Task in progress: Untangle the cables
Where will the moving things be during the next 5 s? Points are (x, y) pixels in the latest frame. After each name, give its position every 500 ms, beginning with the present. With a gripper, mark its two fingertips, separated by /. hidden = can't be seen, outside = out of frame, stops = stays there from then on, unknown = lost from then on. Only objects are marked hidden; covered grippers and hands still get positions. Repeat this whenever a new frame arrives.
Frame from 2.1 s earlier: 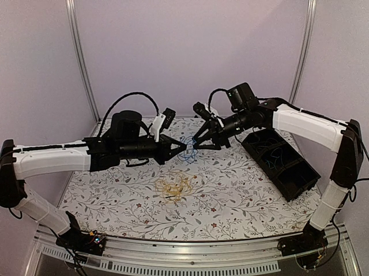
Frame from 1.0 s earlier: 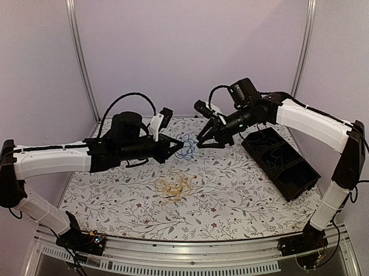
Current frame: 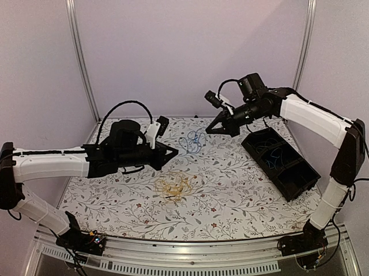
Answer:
blue cable: (193, 142) (235, 131) (226, 141) (218, 151) (223, 142) (255, 119) (254, 117) (263, 120) (290, 139) (297, 142) (294, 140)
robot's left gripper: (177, 152)/(177, 152) (167, 155)/(170, 156) (190, 154)/(203, 165) (220, 142)/(229, 150) (214, 159)/(215, 159) (213, 164)/(215, 164) (209, 159)/(213, 161) (206, 151)/(212, 154) (201, 155)/(209, 158) (198, 148)/(214, 154) (203, 117)/(218, 129)
robot's right gripper: (208, 131)/(208, 131) (237, 112)/(237, 112) (232, 117)/(232, 117) (226, 117)/(226, 117) (248, 58)/(248, 58) (269, 38)/(269, 38) (281, 50)/(281, 50) (300, 55)/(300, 55) (308, 79)/(308, 79) (308, 82)/(308, 82) (311, 72)/(311, 72)

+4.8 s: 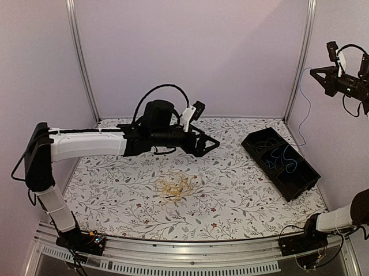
blue cable: (295, 142) (290, 137) (286, 134) (285, 142) (285, 143) (286, 144) (293, 154) (291, 156) (286, 156) (281, 157) (277, 159)
robot's left gripper: (203, 134)/(218, 144) (190, 106)/(209, 119) (172, 115)/(191, 129) (170, 115)/(190, 128) (175, 119)/(196, 133) (176, 120)/(198, 135) (177, 120)/(198, 135) (180, 124)/(201, 140) (180, 125)/(201, 142) stops
robot's right gripper: (311, 72)/(311, 72) (312, 66)/(312, 66) (310, 77)/(310, 77) (306, 100)/(306, 100) (308, 103)/(308, 103) (313, 110)/(313, 110) (322, 101)/(322, 101) (310, 115)/(310, 115) (296, 134)/(296, 134) (287, 149)/(287, 149) (286, 149)/(291, 148)

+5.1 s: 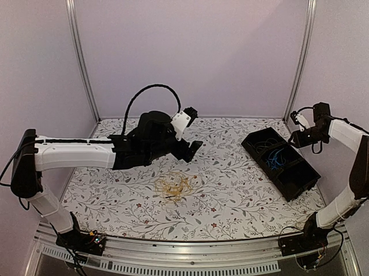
yellow cable: (178, 182) (178, 182) (178, 182) (178, 182) (178, 181) (179, 169) (188, 151) (190, 150) (195, 146) (225, 146) (277, 156)
robot's left gripper: (181, 127)/(202, 144) (181, 125)/(201, 138) (160, 171)/(171, 175) (171, 171)/(180, 174) (175, 174)/(176, 175) (178, 140)/(178, 140) (177, 138)/(177, 139) (182, 140)/(182, 140) (182, 140)/(184, 142) (152, 103)/(174, 103) (95, 45)/(106, 25)
robot's right gripper: (289, 142)/(294, 141) (268, 137)/(271, 134) (248, 158)/(249, 153) (249, 159)/(250, 154) (249, 160)/(250, 154) (238, 150)/(239, 143) (208, 141)/(207, 130) (204, 149)/(204, 141) (203, 151)/(203, 151) (253, 126)/(253, 126) (296, 139)/(296, 139)

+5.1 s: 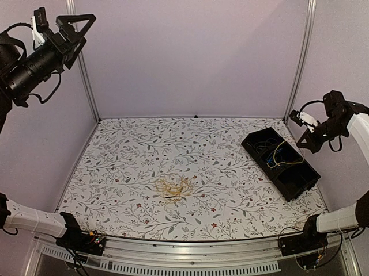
yellow cable: (284, 158) (299, 177) (297, 178) stops
yellow cable with black band: (174, 190) (174, 190) (174, 190) (174, 190) (174, 190) (174, 190) (174, 189) (174, 182) (176, 181) (175, 179) (205, 133)
robot's left gripper: (89, 40)/(99, 18) (104, 20)/outside (99, 11)/outside (98, 34)/(129, 24) (112, 123)/(134, 125) (147, 156)/(156, 158) (155, 186)/(160, 188) (162, 165)/(163, 165) (170, 152)/(171, 152) (170, 146)/(174, 149) (183, 157)/(184, 157)
robot's right gripper: (298, 145)/(298, 145) (311, 168)/(312, 167) (305, 170)/(305, 170) (302, 152)/(307, 145) (243, 150)/(245, 141) (199, 173)/(200, 165) (207, 177)/(207, 168) (201, 164)/(201, 154) (181, 150)/(181, 140) (181, 154)/(181, 154) (192, 125)/(192, 125)

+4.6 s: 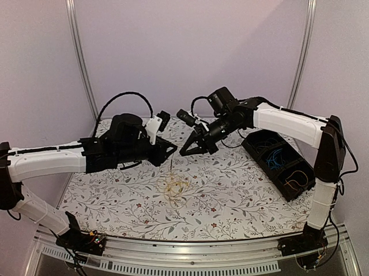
yellow cable with black band: (175, 178) (213, 122) (249, 83) (282, 94) (299, 106) (298, 119) (297, 131) (310, 141) (308, 163) (303, 173) (301, 177)
yellow cable: (175, 189) (169, 185) stops
robot's left gripper: (171, 145)/(176, 148) (181, 158)/(181, 158) (168, 162)/(168, 162) (161, 165)/(161, 165) (162, 137)/(175, 138) (160, 101)/(175, 104) (150, 116)/(165, 119) stops
robot's right gripper: (182, 154)/(182, 154) (202, 106)/(202, 106) (273, 44)/(273, 43) (313, 31)/(313, 31) (309, 62)/(309, 62) (310, 82)/(311, 82) (321, 88)/(321, 88) (331, 93)/(331, 93) (323, 118)/(323, 118) (310, 142)/(310, 142) (303, 156)/(303, 156)

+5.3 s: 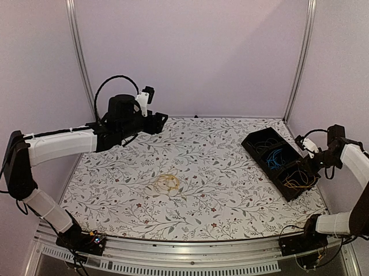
robot's left gripper: (151, 113)/(167, 117) (152, 114)/(167, 118) (154, 112)/(169, 116) (155, 108)/(170, 111) (155, 108)/(170, 111) (155, 108)/(170, 111) (149, 123)/(165, 126) (141, 167)/(153, 168) (144, 175)/(156, 174) (143, 170)/(156, 170) (146, 173)/(159, 173)
robot's right gripper: (299, 165)/(299, 165) (295, 180)/(295, 180) (302, 164)/(307, 158) (321, 191)/(324, 179) (316, 178)/(318, 169) (307, 174)/(307, 174) (313, 155)/(316, 143) (269, 146)/(271, 136) (203, 186)/(202, 174) (182, 197)/(182, 187) (182, 195)/(182, 192)

